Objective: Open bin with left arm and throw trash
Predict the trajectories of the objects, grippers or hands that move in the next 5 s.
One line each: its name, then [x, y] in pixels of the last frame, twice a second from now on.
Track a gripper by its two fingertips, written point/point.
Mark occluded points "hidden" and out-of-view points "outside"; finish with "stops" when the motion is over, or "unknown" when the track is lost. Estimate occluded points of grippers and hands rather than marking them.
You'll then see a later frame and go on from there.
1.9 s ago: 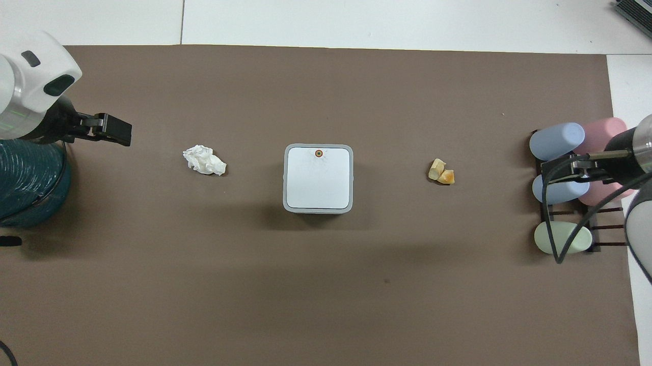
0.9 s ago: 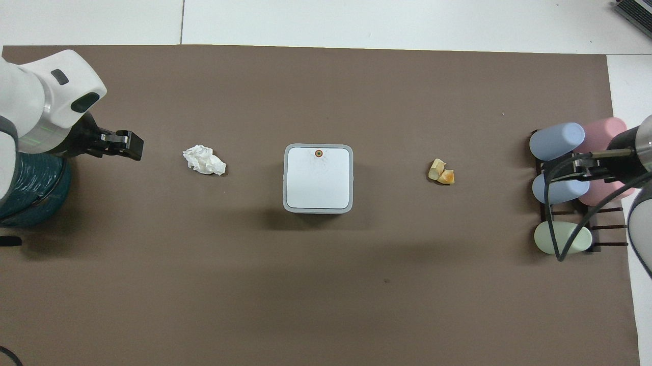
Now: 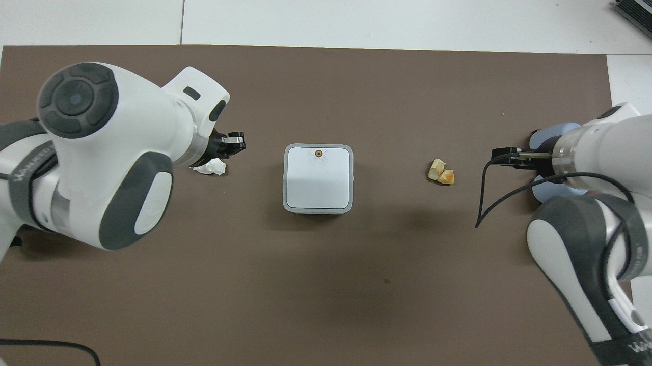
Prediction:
white bin lid: [318, 178] [318, 178] [318, 178] [318, 178] [318, 178] [318, 181] [318, 198] stops
pale yellow food scrap: [436, 169] [436, 169] [436, 169] [436, 169] [436, 169] hidden hidden [351, 147] [329, 169] [325, 182] [326, 184]
robot's left gripper: [225, 151]/[224, 152] [275, 143]/[274, 143] [310, 151]/[310, 151] [317, 155]/[316, 155] [321, 160]/[320, 160] [296, 151]/[295, 151] [239, 134]/[238, 134] [212, 127]/[182, 131] [224, 146]/[186, 149] [222, 159]/[187, 162] [217, 161]/[196, 163]
robot's right gripper: [539, 163]/[496, 159] [469, 149]/[431, 149] [457, 154]/[421, 158] [447, 160]/[424, 164] [443, 159]/[425, 163] [432, 161]/[431, 161] [432, 135]/[431, 135] [373, 136]/[372, 136] [327, 164]/[324, 162] [352, 176]/[323, 156] [402, 154]/[367, 136]

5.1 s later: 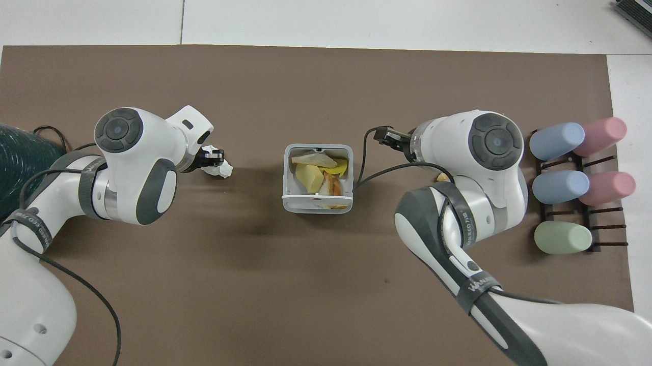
crumpled white paper: [214, 163] [222, 156] [232, 145] [276, 157] [310, 179] [308, 185] stops
orange-yellow food scrap: [446, 177] [446, 177] [446, 177] [446, 177] [445, 173] [446, 157] [428, 154] [387, 162] [354, 171] [339, 176] [340, 186]
robot's left gripper: [215, 161]/[198, 162] [208, 158]/[207, 158] [216, 144]/[215, 144] [268, 156]/[268, 156] [298, 181]/[297, 181] [305, 190]/[304, 190] [315, 182]/[297, 184] [270, 156]/[228, 162] [162, 133]/[117, 136] [127, 132]/[74, 133] [132, 137]/[79, 137]
robot's right gripper: [419, 155]/[384, 140] [468, 152]/[434, 144] [461, 167]/[434, 165] [446, 166]/[443, 166] [448, 157]/[447, 157] [450, 143]/[449, 143] [438, 139]/[438, 139] [390, 146]/[389, 145] [347, 161]/[347, 161] [348, 166]/[330, 156] [372, 162]/[336, 145]

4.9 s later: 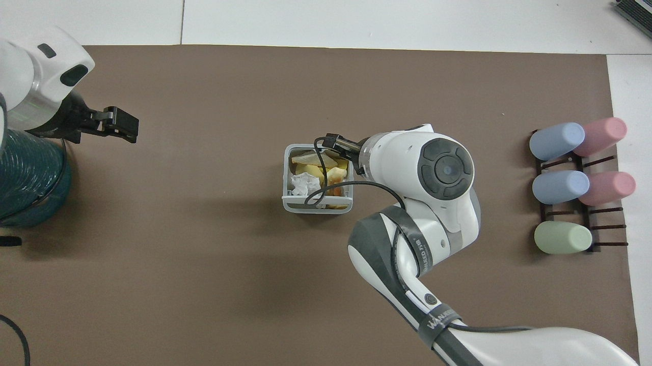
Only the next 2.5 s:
robot's right gripper: [370, 162]/[335, 146] [374, 161]/[338, 146] [459, 142]/[417, 135] [523, 159]/[476, 150] [539, 170]/[488, 166] [546, 172]/[494, 172]

